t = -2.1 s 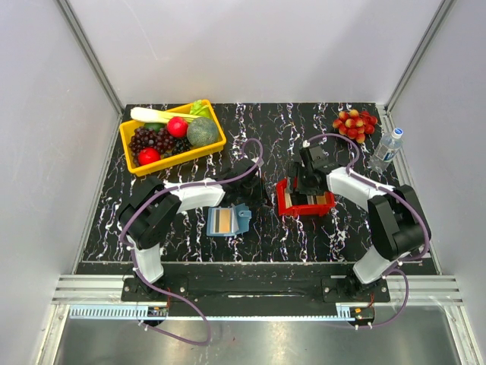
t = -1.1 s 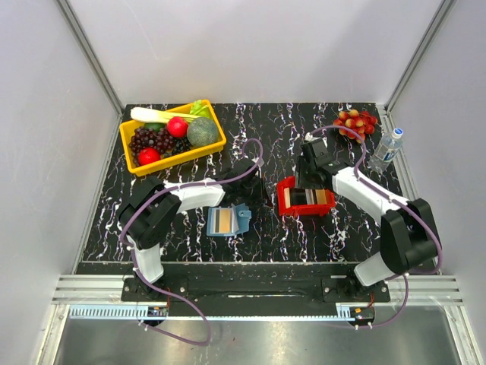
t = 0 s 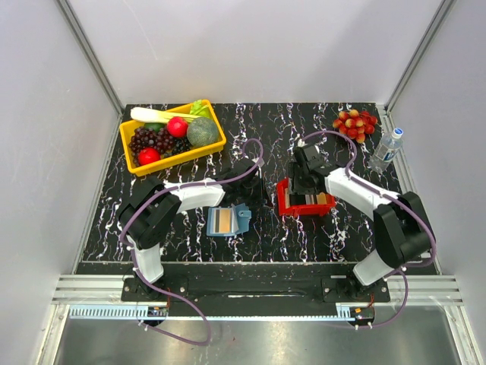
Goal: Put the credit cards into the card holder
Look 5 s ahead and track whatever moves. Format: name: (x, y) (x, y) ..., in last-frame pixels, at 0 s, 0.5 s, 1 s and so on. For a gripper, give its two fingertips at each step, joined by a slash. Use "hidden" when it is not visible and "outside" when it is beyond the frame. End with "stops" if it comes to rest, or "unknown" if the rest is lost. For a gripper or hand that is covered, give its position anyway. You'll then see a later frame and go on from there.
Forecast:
robot's left gripper: (272, 206)/(272, 206) (273, 203)/(273, 203) (274, 198)/(276, 198) (274, 198)/(276, 198) (273, 198)/(275, 198) (273, 198)/(275, 197) (274, 197)/(276, 197) (277, 195)/(285, 195) (283, 195)/(287, 195) stops
robot's right gripper: (291, 191)/(304, 192) (292, 193)/(304, 194) (292, 187)/(300, 190) (291, 191)/(308, 194) (291, 196)/(306, 196) (294, 189)/(308, 189) (291, 191)/(304, 193) (289, 185)/(300, 190) (288, 181)/(299, 186) stops

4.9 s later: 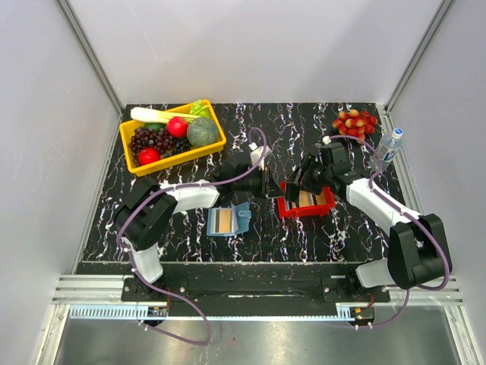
black credit card: (292, 192) (292, 192) (292, 192) (292, 192) (293, 191) (291, 191) (287, 189) (282, 187) (277, 184) (269, 176) (272, 173)
robot's left gripper: (284, 194)/(284, 194) (283, 194)/(284, 194) (283, 192)/(285, 193) (287, 195)/(288, 195) (279, 192)/(285, 192) (275, 185)/(285, 187) (283, 194)/(289, 195) (288, 190)/(290, 190) (279, 190)/(279, 190) (266, 179)/(266, 179) (268, 175)/(268, 175)
robot's right gripper: (288, 181)/(298, 186) (288, 181)/(298, 186) (288, 181)/(298, 186) (287, 181)/(297, 187) (288, 181)/(299, 186) (288, 179)/(298, 184) (287, 178)/(296, 183) (287, 178)/(296, 184) (287, 174)/(303, 182) (279, 171)/(289, 177) (277, 170)/(282, 172)

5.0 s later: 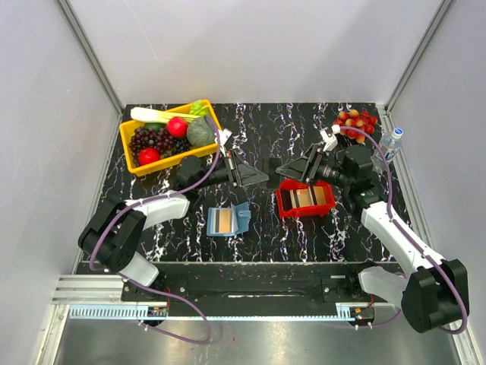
blue card holder: (229, 221) (229, 221) (229, 221) (229, 221) (229, 221) (232, 221) (233, 221) (233, 221) (235, 221) (237, 220) (240, 219)
black credit card: (272, 173) (272, 173) (266, 177) (252, 190) (231, 215) (243, 217) stops
robot's left gripper: (268, 175)/(268, 175) (269, 175)/(269, 175) (267, 179)/(268, 178) (209, 198)/(227, 193) (186, 227)/(207, 220) (191, 227)/(212, 220) (200, 222)/(220, 216) (203, 225)/(219, 219) (214, 225)/(218, 224) (220, 220)/(220, 219) (224, 217)/(224, 217)
robot's right gripper: (277, 170)/(282, 172) (274, 171)/(277, 172) (275, 174)/(275, 174) (255, 188)/(255, 188) (230, 210)/(230, 210) (244, 214)/(244, 214) stops

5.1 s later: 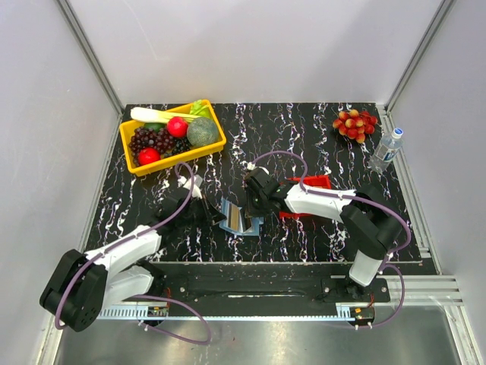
black credit card: (246, 219) (246, 219) (248, 218) (260, 208) (251, 212) (248, 217) (246, 221) (247, 222) (244, 221) stops
robot's left gripper: (225, 217)/(225, 217) (228, 218)/(228, 218) (233, 217)/(233, 217) (234, 216)/(234, 216) (226, 224)/(226, 224) (219, 226)/(227, 224) (216, 225)/(226, 223) (210, 227)/(226, 222) (221, 222)/(225, 221) stops
robot's right gripper: (247, 215)/(247, 215) (248, 215)/(248, 215) (249, 214)/(249, 214) (265, 200)/(265, 200) (253, 208)/(253, 208) (247, 214)/(247, 214) (249, 218)/(249, 218) (249, 220)/(249, 220) (246, 219)/(246, 219) (242, 220)/(242, 221) (245, 218)/(253, 221)

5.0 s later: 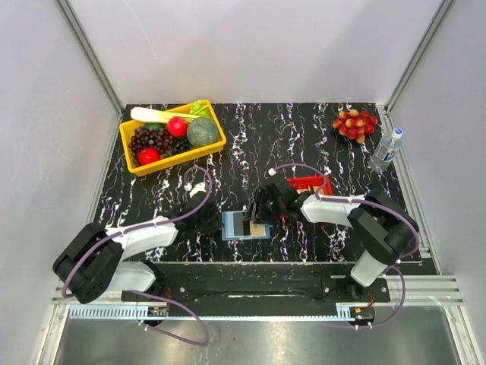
dark credit card: hidden hidden hidden hidden (286, 200) (286, 200) (286, 200) (286, 200) (286, 199) (280, 186) (240, 195)
robot's right gripper: (245, 218)/(253, 221) (238, 224)/(242, 224) (238, 220)/(247, 222) (254, 199)/(270, 199) (273, 199)/(293, 199) (274, 202)/(292, 202) (276, 201)/(286, 201) (278, 199)/(285, 199) (286, 196)/(286, 196) (280, 185)/(280, 185) (243, 212)/(243, 212)

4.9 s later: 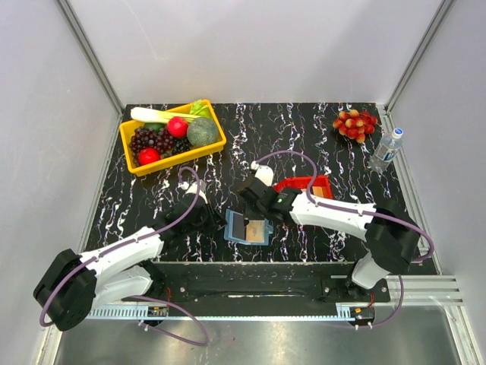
black credit card: (238, 227) (238, 227) (238, 227) (238, 228) (238, 228) (238, 228) (238, 229) hidden hidden (251, 230) (251, 230)
dark credit card: (243, 194) (220, 200) (217, 202) (215, 203) (213, 203) (211, 204) (209, 207) (213, 212) (230, 217) (247, 222) (246, 227)
robot's left gripper: (225, 222)/(225, 222) (225, 223)/(225, 223) (225, 223)/(225, 223) (225, 223)/(225, 223) (225, 223)/(225, 223) (225, 223)/(225, 223) (225, 223)/(225, 223) (225, 224)/(225, 224) (224, 224)/(224, 224) (221, 228)/(221, 228) (218, 232)/(218, 232)
robot's right gripper: (246, 212)/(246, 212) (230, 211)/(230, 211) (233, 212)/(233, 212) (234, 213)/(234, 213) (236, 210)/(236, 210) (231, 211)/(231, 211) (229, 214)/(229, 214) (233, 217)/(233, 217) (243, 215)/(243, 215) (253, 221)/(253, 221) (247, 224)/(247, 224)

